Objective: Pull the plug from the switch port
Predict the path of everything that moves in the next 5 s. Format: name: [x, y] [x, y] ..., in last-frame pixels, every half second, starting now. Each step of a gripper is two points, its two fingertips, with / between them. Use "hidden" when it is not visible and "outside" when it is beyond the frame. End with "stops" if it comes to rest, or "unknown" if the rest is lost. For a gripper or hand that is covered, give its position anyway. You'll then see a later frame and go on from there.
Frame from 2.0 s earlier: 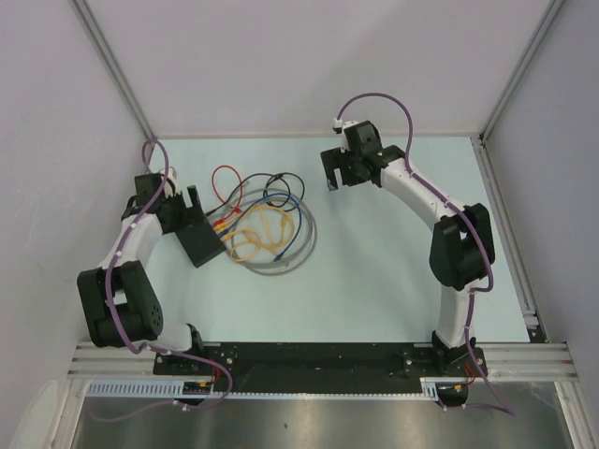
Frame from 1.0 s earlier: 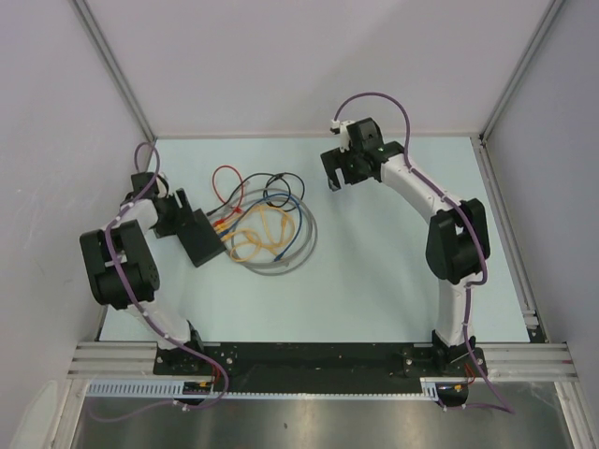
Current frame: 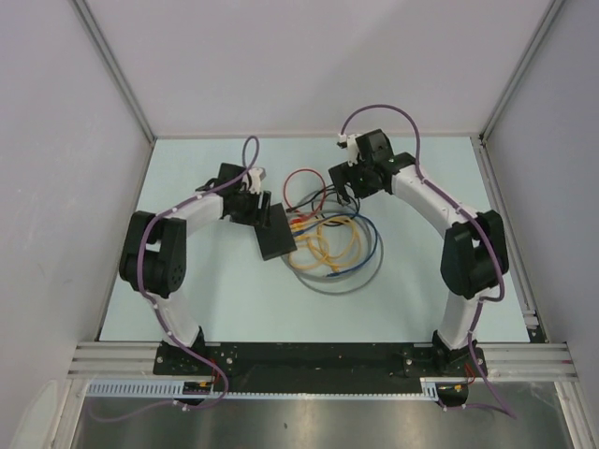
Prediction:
black network switch: [275, 232] [301, 234] stops
black cable: [330, 203] [365, 217] [365, 217] [365, 217] [365, 217] [365, 217] [370, 232] [370, 238] stops
red cable: [305, 195] [341, 204] [341, 204] [341, 204] [341, 204] [341, 204] [348, 215] stops
grey cable: [334, 253] [358, 267] [358, 267] [358, 267] [358, 267] [358, 267] [357, 273] stops
blue cable: [343, 242] [370, 260] [370, 260] [370, 260] [370, 260] [370, 260] [368, 268] stops
yellow cable: [330, 241] [356, 257] [356, 257] [356, 257] [356, 257] [356, 257] [355, 265] stops
yellow cable: [314, 250] [338, 261] [338, 261] [338, 261] [338, 261] [338, 261] [336, 268] stops
robot's left gripper: [254, 222]/[271, 225] [283, 222]/[300, 230] [253, 181]/[273, 185] [258, 192]/[274, 193] [265, 211]/[278, 214] [272, 219]/[285, 220] [286, 217]/[299, 220] [285, 206]/[298, 212] [285, 221]/[294, 225] [284, 230]/[294, 234] [282, 235]/[292, 239]
robot's right gripper: [340, 201]/[366, 190] [354, 193]/[379, 184] [338, 183]/[357, 172] [329, 198]/[336, 193] [326, 208]/[333, 203] [328, 218]/[335, 212] [328, 239]/[336, 233] [331, 216]/[340, 209] [324, 219]/[330, 215] [323, 222]/[327, 220] [321, 224]/[325, 222]

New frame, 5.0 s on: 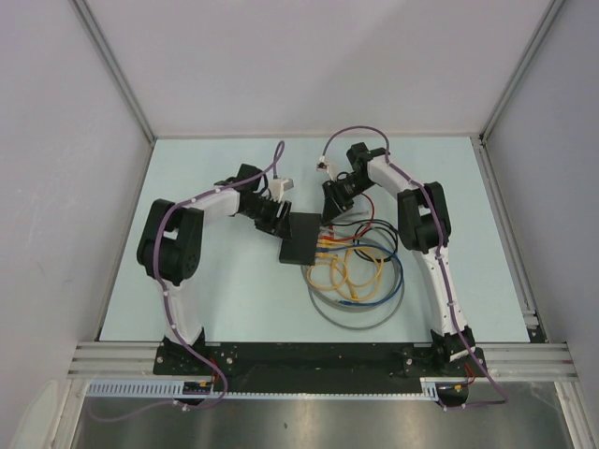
robot's left gripper: [282, 235]/[292, 239] [284, 236]/[294, 240] [284, 234]/[294, 238] [285, 234]/[294, 238] [293, 227]/[293, 227] [298, 234]/[298, 234] [300, 230]/[300, 230] [300, 230]/[300, 230] stops
robot's right gripper: [321, 224]/[325, 222] [321, 224]/[322, 224] [325, 224]/[325, 224] [331, 228]/[331, 228] [328, 229]/[328, 229] [328, 229]/[328, 229] [337, 230]/[337, 230] [343, 222]/[347, 215] [392, 240]/[405, 230] [409, 237]/[409, 237] [411, 226]/[423, 222]

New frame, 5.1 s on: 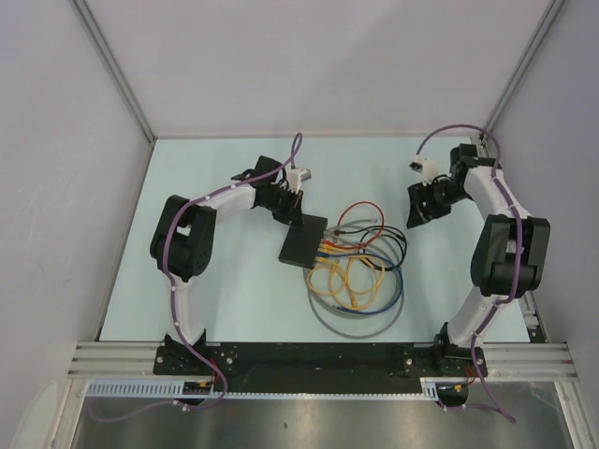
black cable: [379, 244] [379, 242] [396, 233] [401, 233] [397, 235] [395, 236] stops
robot's left gripper: [304, 227]/[304, 227] [304, 227]/[304, 227] [304, 227]/[304, 227] [304, 227]/[304, 227] [303, 227]/[303, 227] [298, 232]/[299, 232] [296, 239]/[296, 239] stops
robot's right gripper: [407, 226]/[419, 221] [393, 234]/[398, 232] [419, 216]/[419, 216] [430, 220]/[440, 220] [385, 186]/[396, 181] [342, 218]/[347, 217] [331, 225]/[336, 224] [326, 230]/[330, 230] [324, 231]/[327, 231] stops

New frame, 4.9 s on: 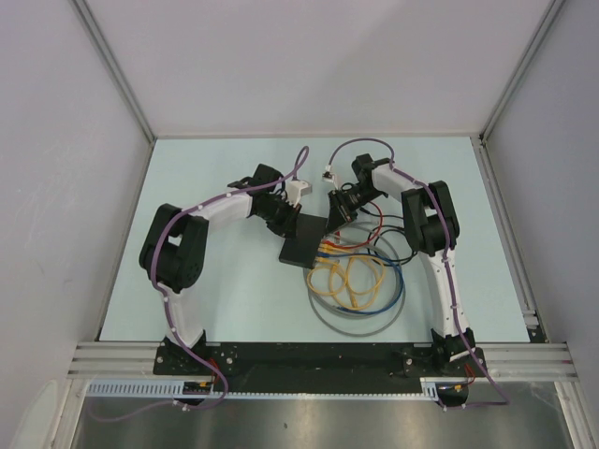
robot's left gripper: [296, 238]/[296, 238] [298, 238]/[298, 238] [299, 238]/[299, 238] [299, 238]/[299, 238] [298, 235]/[302, 238] [286, 249]/[286, 249] [285, 253]/[285, 253] [283, 251]/[283, 251] [286, 250]/[286, 250] stops
robot's right gripper: [326, 234]/[327, 234] [331, 235]/[331, 235] [335, 240]/[336, 239] [363, 211]/[364, 210] [364, 207]/[373, 203] [336, 228]/[338, 227] [314, 230]/[316, 228] [323, 216]/[329, 211] [314, 230]/[319, 227] [318, 237]/[321, 236] [317, 243]/[320, 242]

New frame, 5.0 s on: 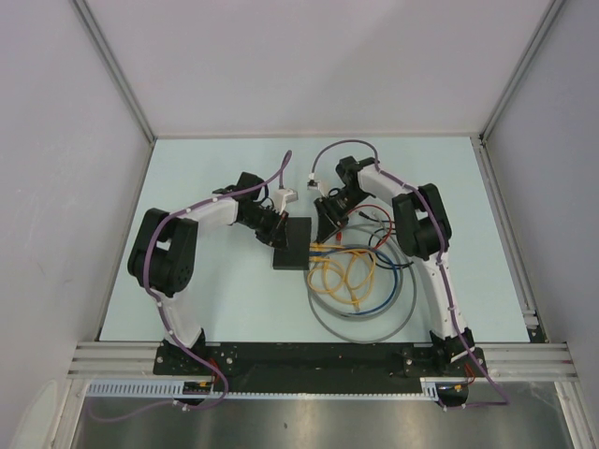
yellow cable: [348, 272] [348, 272] [348, 272] [348, 272] [349, 274] [350, 274] [353, 273] [366, 253] [372, 243] [359, 255] [359, 255]
robot's left gripper: [288, 249]/[288, 249] [288, 249]/[288, 249] [288, 249]/[288, 249] [288, 249]/[288, 249] [288, 249]/[288, 249] [289, 248]/[289, 248] [289, 248]/[289, 248] [289, 248]/[289, 248] [289, 246]/[290, 247] [275, 217]/[281, 221] [263, 250]/[263, 250]
robot's right gripper: [317, 243]/[320, 241] [315, 245]/[317, 244] [312, 247]/[314, 246] [312, 248]/[313, 247] [315, 249]/[316, 248] [317, 249]/[318, 249] [323, 245]/[324, 244] [359, 202]/[360, 201] [372, 184]/[379, 178] [351, 169]/[364, 162] [327, 214]/[327, 214]

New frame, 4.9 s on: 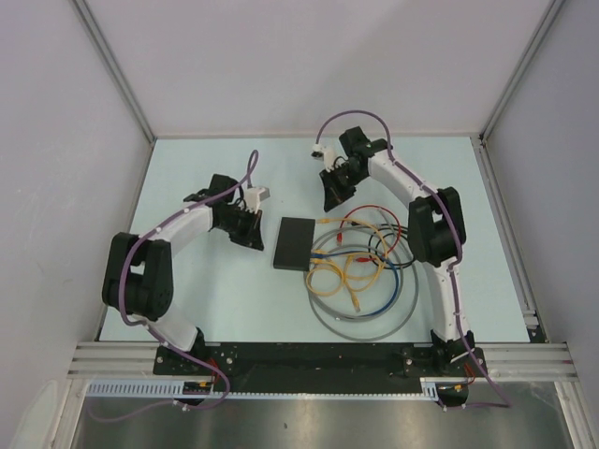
robot's left gripper: [263, 248]/[263, 248] [272, 259]/[272, 259] [276, 237]/[276, 237] [265, 232]/[265, 232] [277, 274]/[277, 274] [264, 255]/[264, 255] [281, 237]/[281, 237] [283, 244]/[283, 244] stops
robot's right gripper: [326, 210]/[326, 210] [316, 232]/[316, 232] [311, 235]/[311, 235] [309, 227]/[309, 227] [318, 219]/[318, 219] [317, 218]/[317, 218] [319, 218]/[325, 216] [316, 230]/[319, 230] [311, 244]/[315, 244] stops

